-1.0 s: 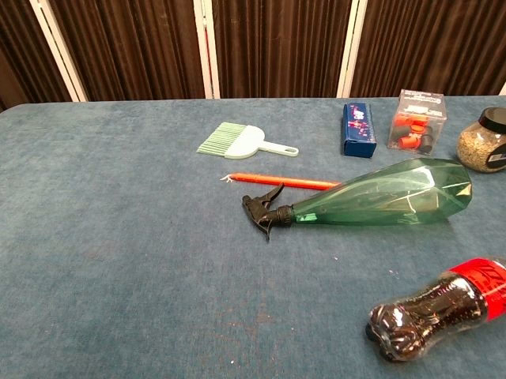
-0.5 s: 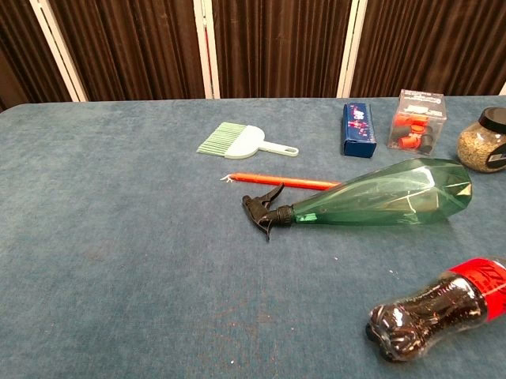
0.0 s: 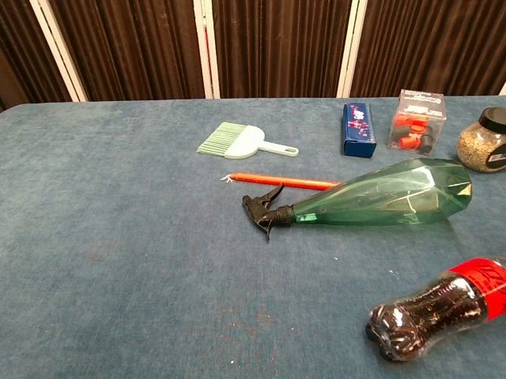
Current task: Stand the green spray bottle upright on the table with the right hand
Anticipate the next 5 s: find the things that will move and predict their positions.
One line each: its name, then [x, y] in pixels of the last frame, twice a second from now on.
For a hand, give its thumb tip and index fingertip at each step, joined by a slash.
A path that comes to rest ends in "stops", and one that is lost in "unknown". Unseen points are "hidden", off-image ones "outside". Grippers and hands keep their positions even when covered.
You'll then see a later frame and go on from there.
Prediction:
green spray bottle: [373, 197] [373, 197] [373, 197] [374, 197] [377, 197] [368, 181] [336, 129] [320, 87] [333, 95] [359, 106] [360, 128]
right five-fingered robot hand: outside [439, 235]/[395, 163] [372, 234]/[333, 170] [339, 236]/[306, 185] [338, 235]/[311, 197] [332, 209]/[312, 175] [302, 157]/[288, 110] [295, 82]/[301, 25] [327, 64]/[319, 42] [357, 79]/[350, 57] [359, 104]/[352, 82]

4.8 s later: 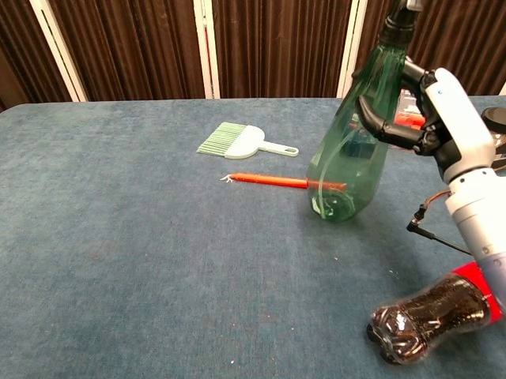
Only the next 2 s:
green spray bottle: [362, 123] [357, 134] [349, 133] stops
right five-fingered robot hand: [361, 98]/[353, 76] [356, 112]/[349, 90] [342, 128]/[354, 75] [342, 128]/[362, 55] [389, 132]/[405, 45]

